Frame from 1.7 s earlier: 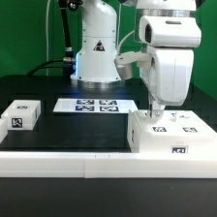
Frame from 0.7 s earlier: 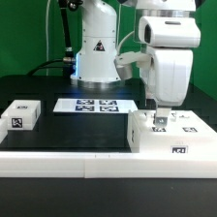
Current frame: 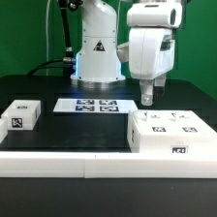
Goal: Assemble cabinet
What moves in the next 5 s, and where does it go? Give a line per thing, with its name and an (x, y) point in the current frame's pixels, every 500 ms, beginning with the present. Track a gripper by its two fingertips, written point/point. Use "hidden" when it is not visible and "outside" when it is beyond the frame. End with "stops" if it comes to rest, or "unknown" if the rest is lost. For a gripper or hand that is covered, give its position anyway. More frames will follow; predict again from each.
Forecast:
gripper: (149, 103)/(157, 96) (142, 102)/(163, 97) (133, 104)/(170, 100) (139, 106)/(180, 104) (133, 114)/(174, 113) (134, 115)/(175, 113) (133, 129)/(173, 128) (133, 130)/(172, 128) (137, 131)/(171, 130) (149, 131)/(160, 130) (151, 131)/(160, 130)

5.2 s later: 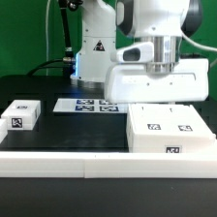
white cabinet body with doors: (169, 130) (169, 122) (172, 119) (172, 116) (173, 114) (173, 114) (175, 117) (177, 120) stops
gripper: (151, 126)/(161, 126) (152, 102)/(162, 102) (154, 95)/(163, 95) (157, 83)/(166, 83) (158, 79)/(165, 78) (160, 75)/(166, 75) (160, 69)/(165, 69) (161, 73)/(164, 73) (148, 73)/(176, 72) (133, 78)/(175, 77) (132, 79)/(174, 79)

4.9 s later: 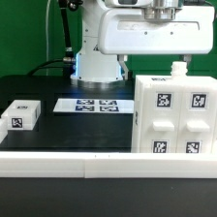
white rectangular cabinet top: (21, 115) (21, 115) (21, 115) (21, 115) (21, 115) (21, 115) (21, 115) (23, 115) (25, 113) (32, 102) (50, 87)
gripper: (132, 79)/(174, 79) (121, 82)/(163, 82) (79, 87)/(121, 88) (44, 87)/(86, 88) (10, 93)/(52, 94) outside/(34, 96) outside/(37, 103) (2, 110)/(40, 111) (10, 111)/(36, 111) (10, 110)/(37, 111) (32, 82)/(60, 83)

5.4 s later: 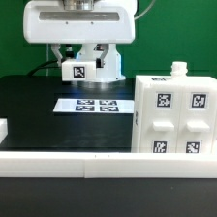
white rectangular cabinet top: (79, 70) (82, 68) (102, 56) (123, 50) (144, 44) (165, 47) (181, 50) (183, 50) (183, 56) (183, 61) (183, 61)
gripper: (65, 67)/(94, 67) (65, 67)/(95, 67) (88, 52)/(118, 52) (128, 39)/(161, 40) (129, 40)/(162, 40) (141, 39)/(177, 39) (160, 50)/(196, 50) (160, 51)/(196, 51) (158, 56)/(194, 56) (158, 62)/(194, 61) (158, 62)/(194, 61)

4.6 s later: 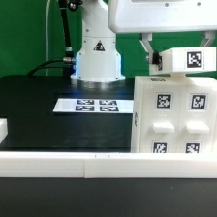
white cabinet body with doors: (176, 121) (176, 121) (176, 121) (175, 120) (174, 120) (174, 119) (174, 118) (171, 118) stops
white rectangular cabinet top: (183, 61) (183, 61) (183, 61) (179, 61) (175, 61) (175, 62) (178, 63) (178, 64) stops
gripper: (158, 62)/(194, 61) (158, 62)/(194, 61) (158, 62)/(195, 61) (159, 61)/(198, 62) (162, 61)/(199, 63) (166, 60)/(198, 63) (173, 60)/(198, 64) (177, 59)/(197, 64) (174, 44)/(200, 46) (170, 46)/(208, 49) (163, 46)/(215, 45)

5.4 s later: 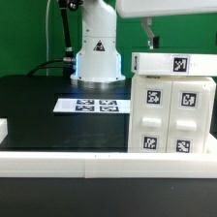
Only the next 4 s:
gripper: (161, 47)/(215, 45) (163, 50)/(209, 46) (166, 51)/(200, 47) (173, 55)/(183, 51) (176, 58)/(170, 52) (174, 64)/(169, 57) (170, 63)/(169, 58) (163, 62)/(176, 59) (159, 62)/(188, 61)

